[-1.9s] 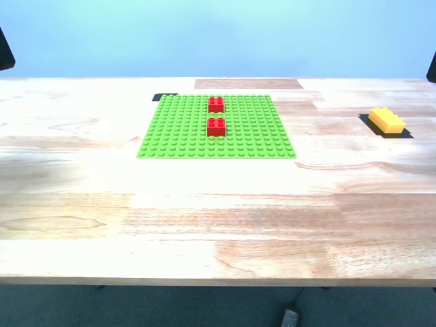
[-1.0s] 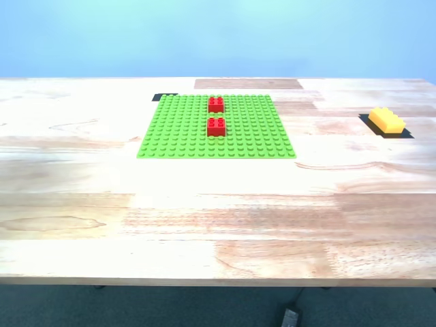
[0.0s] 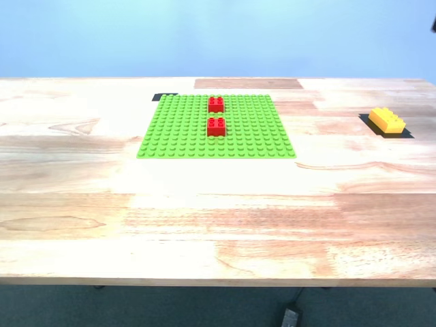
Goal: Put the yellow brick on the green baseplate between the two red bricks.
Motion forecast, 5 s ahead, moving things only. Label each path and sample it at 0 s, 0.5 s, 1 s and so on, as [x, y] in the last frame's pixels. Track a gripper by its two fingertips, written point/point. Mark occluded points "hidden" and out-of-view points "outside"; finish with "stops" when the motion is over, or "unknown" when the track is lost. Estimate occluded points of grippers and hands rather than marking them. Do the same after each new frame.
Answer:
yellow brick: [387, 121] [387, 121] [387, 121] [387, 121] [387, 121] [384, 109] [352, 60] [257, 38] [220, 88] [219, 111] [218, 112]
right gripper: [433, 31]/[435, 33] [394, 57]/[434, 59] [373, 97]/[410, 96] [370, 116]/[405, 115] [372, 123]/[399, 120] [372, 110]/[392, 106] [342, 62]/[358, 56] [252, 46]/[260, 37] [217, 96]/[219, 86] [216, 119]/[217, 108] [216, 120]/[217, 108]

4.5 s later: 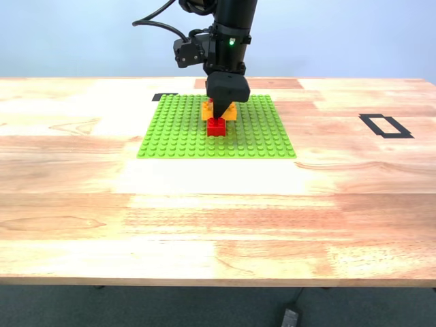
right gripper: [216, 119]/[217, 108] [216, 120]/[217, 108] [215, 122]/[216, 109] [215, 117]/[216, 106] [214, 108]/[215, 100] [215, 109]/[216, 104] [215, 113]/[215, 109] [210, 75]/[211, 73] outside outside outside

